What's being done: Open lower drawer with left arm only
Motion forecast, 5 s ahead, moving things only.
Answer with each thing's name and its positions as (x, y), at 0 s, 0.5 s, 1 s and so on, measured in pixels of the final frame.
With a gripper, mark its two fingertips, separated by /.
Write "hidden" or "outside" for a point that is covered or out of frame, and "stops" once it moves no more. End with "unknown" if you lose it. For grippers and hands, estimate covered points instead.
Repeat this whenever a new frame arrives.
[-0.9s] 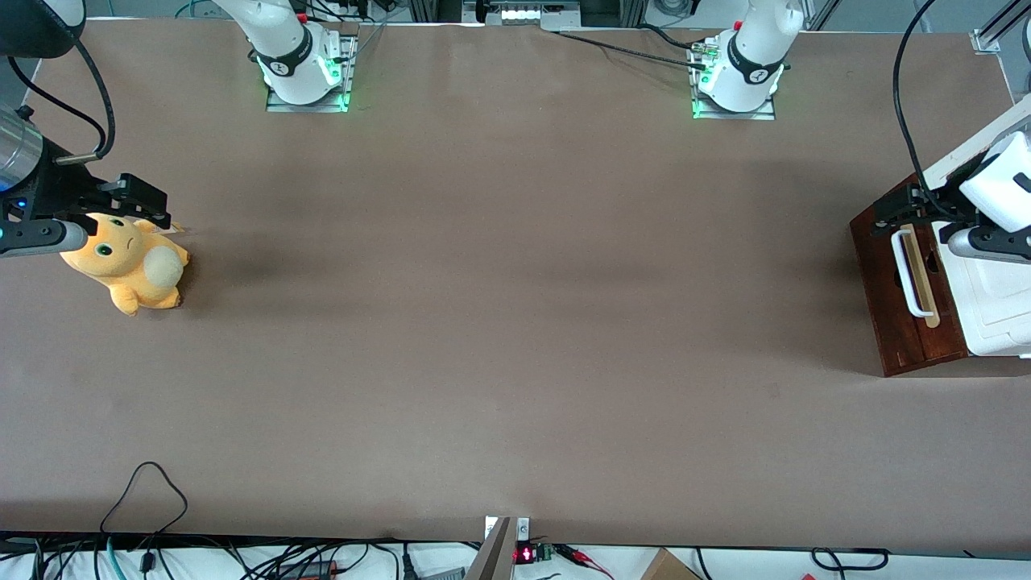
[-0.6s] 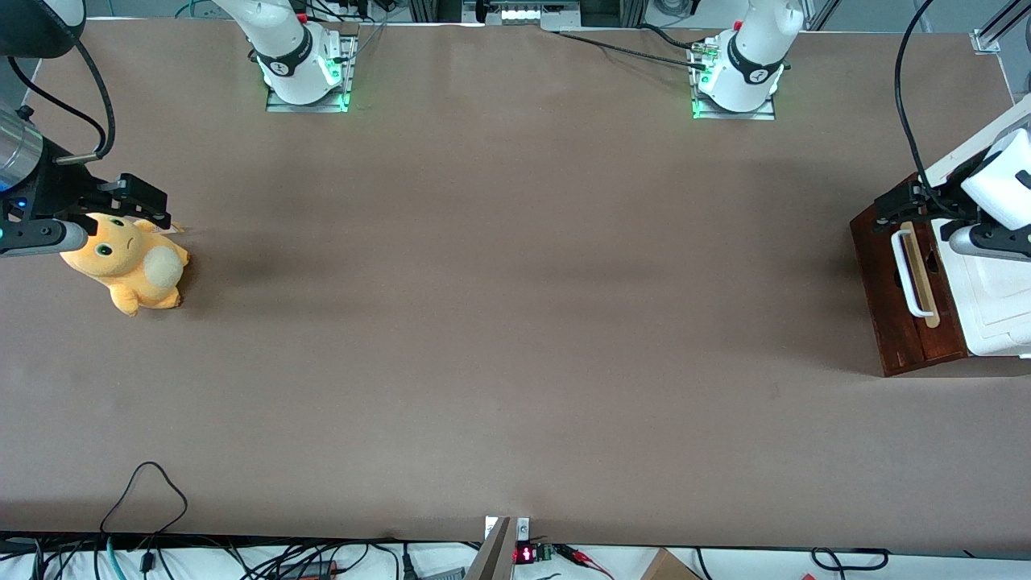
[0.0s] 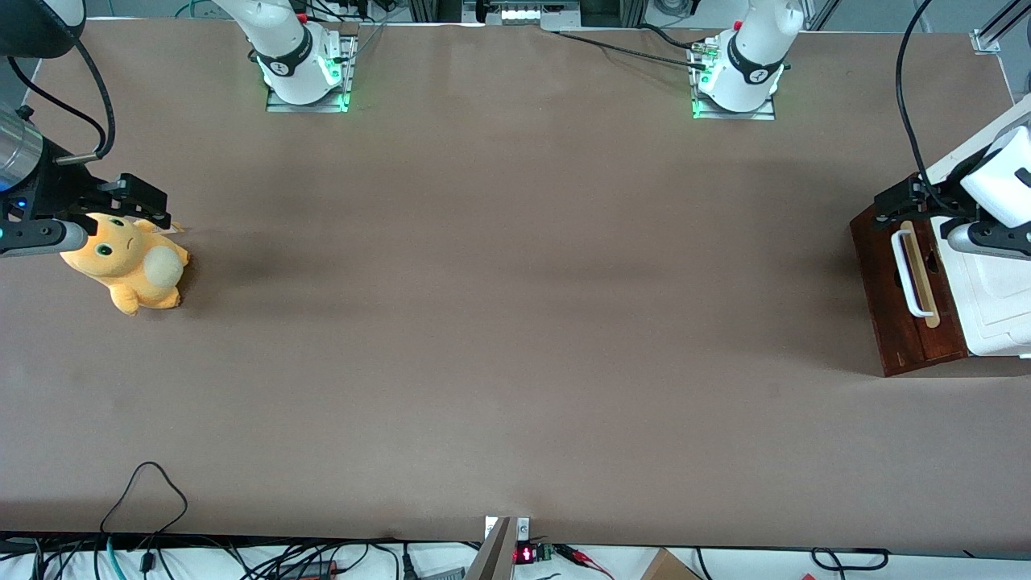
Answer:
gripper: (875, 225)/(939, 233) (873, 225)/(936, 232) (888, 233)/(964, 225) (875, 254)/(937, 238) (870, 252)/(913, 237) (889, 264)/(923, 252) (900, 269)/(930, 258) (902, 275)/(927, 266) (911, 278)/(929, 272) stops

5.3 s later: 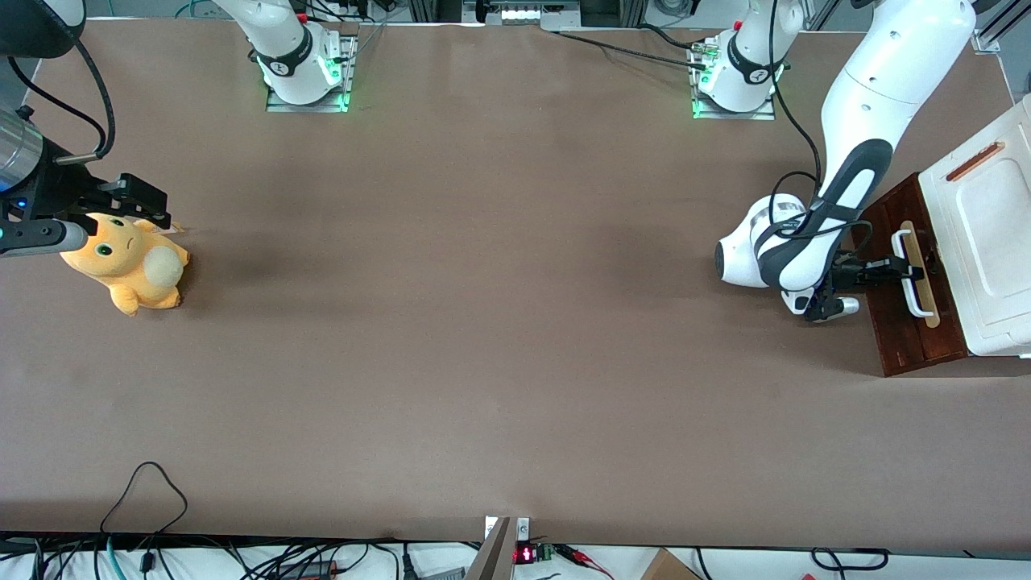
dark wooden drawer with white handle: (950, 271) (950, 271) (935, 272) (917, 273) (905, 275) stops
gripper: (915, 277)/(925, 273) (917, 277)/(924, 274) (904, 280)/(911, 277) (880, 282)/(886, 280) (866, 284)/(872, 282) (859, 285)/(866, 282) (858, 285)/(864, 283) (816, 302)/(841, 292) (798, 302)/(843, 295) (799, 287)/(859, 274) (843, 256)/(905, 244)

